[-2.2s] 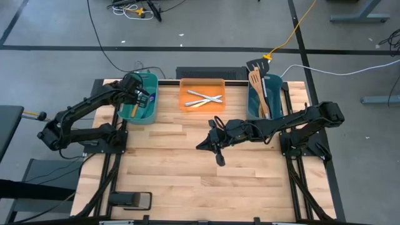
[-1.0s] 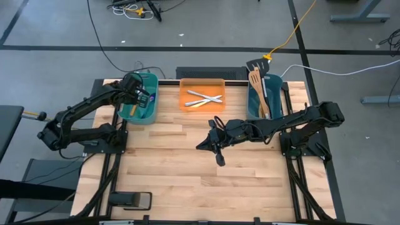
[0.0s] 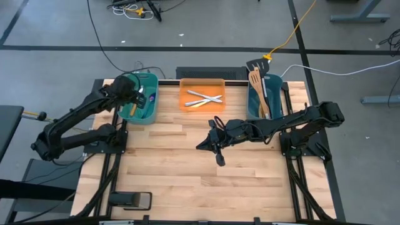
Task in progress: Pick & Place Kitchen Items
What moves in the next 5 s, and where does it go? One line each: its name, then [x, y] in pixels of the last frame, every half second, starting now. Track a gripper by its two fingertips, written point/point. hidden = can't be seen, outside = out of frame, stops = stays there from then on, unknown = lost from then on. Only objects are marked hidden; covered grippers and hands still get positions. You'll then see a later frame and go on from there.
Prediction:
robot's left gripper: [137, 93]/[137, 93] [146, 105]/[146, 105] [146, 118]/[146, 118] [147, 126]/[147, 126] [147, 123]/[147, 123] [150, 125]/[150, 125] [154, 129]/[153, 129] [154, 129]/[154, 129] [158, 132]/[158, 132] stops
robot's right gripper: [196, 149]/[196, 148] [195, 144]/[195, 143] [204, 136]/[204, 135] [214, 130]/[214, 129] [235, 126]/[235, 125] [247, 123]/[247, 122] [251, 123]/[252, 122] [253, 123]/[253, 123] [251, 126]/[251, 125] stops

